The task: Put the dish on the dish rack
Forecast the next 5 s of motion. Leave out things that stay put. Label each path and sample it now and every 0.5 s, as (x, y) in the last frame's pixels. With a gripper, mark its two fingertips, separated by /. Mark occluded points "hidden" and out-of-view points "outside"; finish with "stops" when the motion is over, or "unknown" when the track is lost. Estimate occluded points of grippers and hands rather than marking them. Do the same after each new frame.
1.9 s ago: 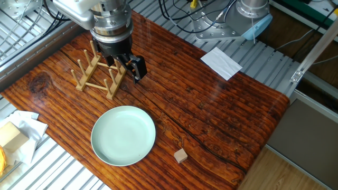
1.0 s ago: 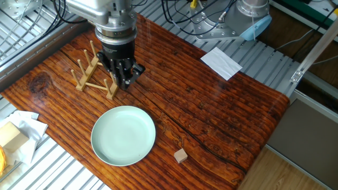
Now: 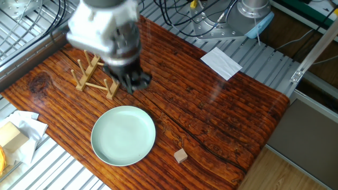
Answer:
gripper: (132, 88)/(132, 88) (141, 113)/(141, 113) (145, 131)/(145, 131) (152, 139)/(152, 139) (149, 137)/(149, 137) (146, 133)/(146, 133) (154, 139)/(153, 139) (155, 140)/(155, 140) (153, 138)/(152, 138) (150, 139)/(150, 138) (146, 134)/(146, 134)

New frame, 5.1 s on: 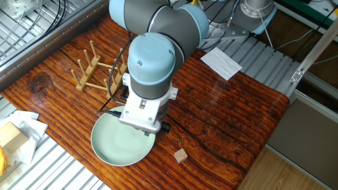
gripper: (148, 133)/(148, 133) (145, 126)/(144, 125) (145, 123)/(145, 123) (149, 124)/(147, 124) (151, 129)/(144, 127) (153, 133)/(142, 130) (154, 134)/(142, 131) (159, 140)/(147, 136) (159, 144)/(148, 140) (156, 144)/(149, 142) (151, 143)/(151, 143)

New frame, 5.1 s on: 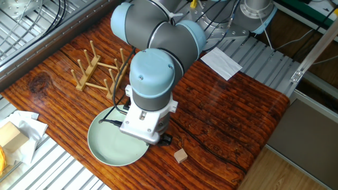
pale green dish: (119, 136) (118, 134) (115, 129) (109, 125) (103, 124) (101, 127) (100, 130) (99, 132) (100, 134) (104, 138) (104, 141)
gripper: (151, 143)/(151, 143) (150, 141)/(150, 141) (147, 134)/(146, 134) (141, 128)/(141, 128) (137, 127)/(137, 127) (136, 130)/(135, 130) (134, 133)/(134, 133) (134, 134)/(133, 134) (135, 136)/(135, 136) (138, 140)/(137, 140) (140, 143)/(137, 142)

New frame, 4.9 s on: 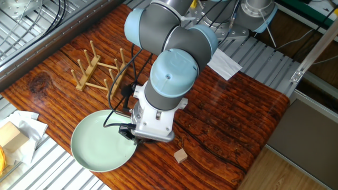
gripper: (139, 142)/(137, 141) (140, 143)/(137, 143) (139, 143)/(137, 143) (139, 143)/(136, 143) (141, 145)/(133, 143) (144, 140)/(132, 139) (137, 129)/(125, 132) (119, 123)/(110, 131) (119, 120)/(112, 129) (122, 110)/(116, 120) (123, 109)/(117, 118)

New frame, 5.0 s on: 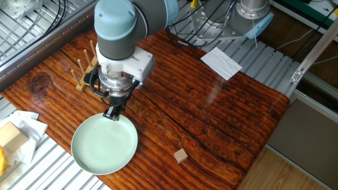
pale green dish: (105, 144) (105, 144) (105, 144) (104, 143) (99, 140) (90, 132) (90, 119) (89, 101) (78, 90) (76, 89) (78, 92)
gripper: (123, 109)/(117, 118) (123, 109)/(117, 118) (123, 110)/(118, 119) (120, 116)/(120, 117) (116, 111)/(116, 111) (110, 101)/(110, 101) (114, 90)/(114, 90) (115, 76)/(115, 76) (107, 66)/(106, 66) (103, 62)/(103, 63) (107, 70)/(107, 70)

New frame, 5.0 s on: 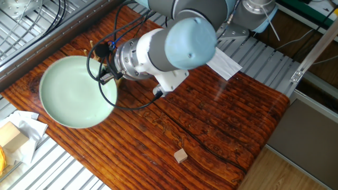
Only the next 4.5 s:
pale green dish: (78, 92) (82, 105) (85, 113) (89, 117) (94, 114) (94, 114) (94, 114) (126, 88) (135, 82) (144, 75)
gripper: (106, 68)/(106, 68) (110, 81)/(110, 81) (112, 89)/(112, 89) (118, 93)/(118, 93) (123, 85)/(123, 86) (127, 76)/(127, 76) (139, 67)/(138, 67) (145, 58)/(145, 59) (154, 53)/(153, 53) (160, 44)/(160, 44)

